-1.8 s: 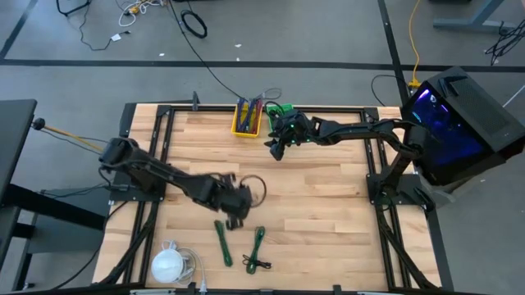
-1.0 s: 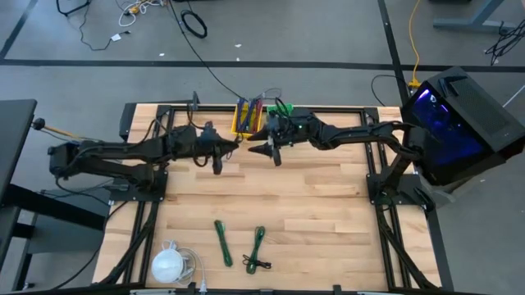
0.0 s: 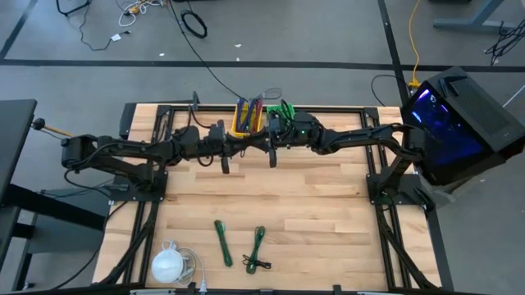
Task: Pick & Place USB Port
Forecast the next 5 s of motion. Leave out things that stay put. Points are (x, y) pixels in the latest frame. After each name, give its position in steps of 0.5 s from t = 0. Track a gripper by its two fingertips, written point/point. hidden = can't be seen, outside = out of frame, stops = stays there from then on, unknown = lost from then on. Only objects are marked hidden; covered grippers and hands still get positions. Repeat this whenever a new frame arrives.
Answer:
black bundled cable: (244, 146) (244, 146) (246, 143) (255, 129) (277, 114) (279, 120) stops
robot's left gripper: (250, 143)/(251, 145) (250, 143)/(251, 147) (250, 140)/(251, 147) (244, 129)/(248, 139) (242, 134)/(245, 143) (242, 134)/(245, 143) (242, 134)/(245, 142) (242, 134)/(245, 142) (242, 134)/(245, 143) (241, 151)/(244, 160) (242, 157)/(244, 166)
robot's right gripper: (244, 142)/(244, 140) (244, 140)/(244, 140) (246, 137)/(246, 137) (255, 125)/(255, 125) (279, 110)/(280, 110) (291, 114)/(291, 114) (292, 115)/(292, 115) (290, 116)/(294, 114) (285, 115)/(290, 111) (268, 176)/(269, 171) (270, 227)/(270, 219)

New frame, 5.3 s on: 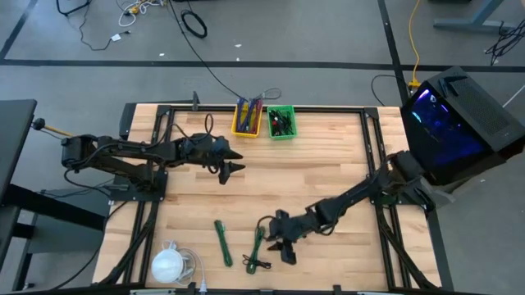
black bundled cable: (257, 263) (257, 263) (257, 263) (256, 261) (256, 257) (255, 256) hidden hidden (276, 116) stops
robot's right gripper: (268, 249)/(268, 241) (261, 275)/(260, 266) (260, 275)/(259, 266) (259, 268)/(258, 260) (260, 262)/(260, 254) (258, 257)/(258, 254) (262, 250)/(262, 249) (269, 173)/(270, 172) (280, 120)/(280, 120) (285, 119)/(286, 119) (283, 121)/(288, 117)

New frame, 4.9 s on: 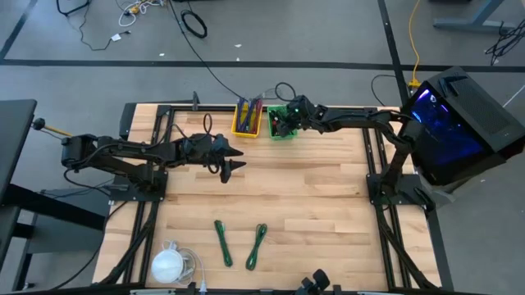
green bundled cable: (223, 243) (223, 243) (223, 243) (223, 243) (226, 255) (226, 255) (226, 255) (226, 250) (224, 218) (225, 157) (232, 136)
robot's left gripper: (244, 154)/(246, 163) (243, 154)/(246, 164) (233, 196)/(229, 207) (228, 219)/(222, 230) (233, 226)/(226, 236) (230, 245)/(221, 254) (228, 245)/(220, 253) (221, 251)/(220, 252) (219, 209)/(218, 210) (222, 159)/(222, 160) (231, 128)/(232, 129)
robot's right gripper: (284, 121)/(288, 118) (265, 134)/(268, 129) (257, 171)/(257, 166) (257, 168)/(257, 162) (258, 169)/(259, 164) (260, 167)/(261, 162) (260, 168)/(261, 162) (260, 168)/(261, 162) (264, 164)/(265, 158) (267, 169)/(269, 163) (264, 168)/(266, 162)

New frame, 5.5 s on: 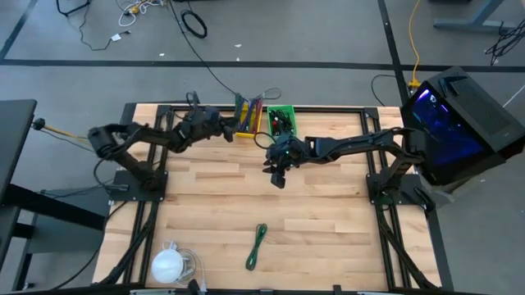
robot's left gripper: (238, 119)/(239, 119) (247, 116)/(247, 116) (244, 119)/(245, 120) (242, 117)/(246, 119) (253, 123)/(255, 126) (264, 173)/(263, 177) (255, 214)/(257, 218) (248, 233)/(250, 236) (252, 237)/(255, 240) (253, 237)/(259, 241) (259, 234)/(260, 236)
robot's right gripper: (263, 171)/(264, 165) (261, 176)/(261, 170) (261, 177)/(261, 170) (261, 177)/(261, 170) (261, 176)/(262, 170) (271, 176)/(272, 170) (279, 169)/(281, 163) (278, 169)/(280, 163) (288, 174)/(289, 168) stops

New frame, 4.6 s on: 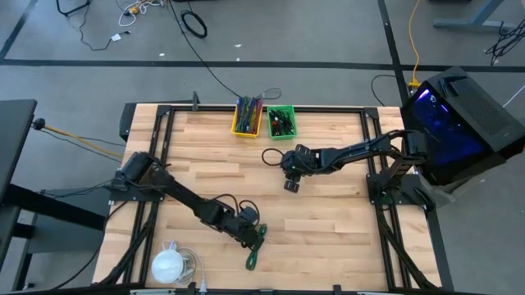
green bundled cable: (256, 247) (255, 243) (247, 219) (233, 163) (233, 129) (239, 122) (244, 116) (244, 114) (246, 114) stops
robot's left gripper: (254, 237)/(259, 242) (260, 234)/(260, 234) (261, 222)/(261, 223) (234, 155)/(234, 155) (237, 117)/(237, 117) (241, 108)/(241, 108) (247, 111)/(247, 111) (245, 106)/(245, 106) (247, 109)/(247, 109) (251, 113)/(251, 113) (253, 110)/(254, 111)
robot's right gripper: (284, 173)/(286, 167) (284, 173)/(286, 167) (284, 172)/(286, 166) (281, 171)/(284, 165) (277, 170)/(279, 164) (272, 168)/(274, 163) stops

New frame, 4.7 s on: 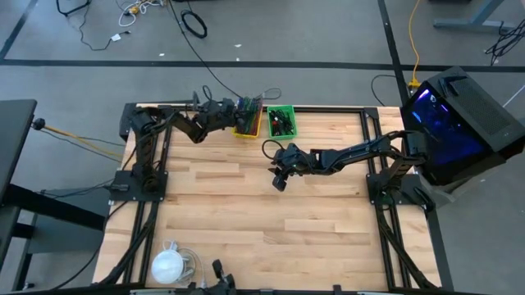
robot's left gripper: (254, 113)/(254, 113) (253, 108)/(254, 109) (253, 124)/(251, 126) (218, 152)/(218, 153) (218, 164)/(218, 164) (215, 170)/(215, 170) (212, 177)/(212, 177) (212, 182)/(212, 183) (208, 182)/(207, 183) (197, 196)/(195, 197) (197, 195)/(196, 197)
robot's right gripper: (269, 170)/(271, 164) (269, 170)/(271, 164) (270, 170)/(272, 165) (277, 158)/(280, 152) (302, 162)/(304, 156) (311, 170)/(313, 165) (314, 174)/(316, 168) (314, 173)/(316, 168) (321, 167)/(321, 161) (343, 158)/(342, 153) (348, 153)/(346, 148)

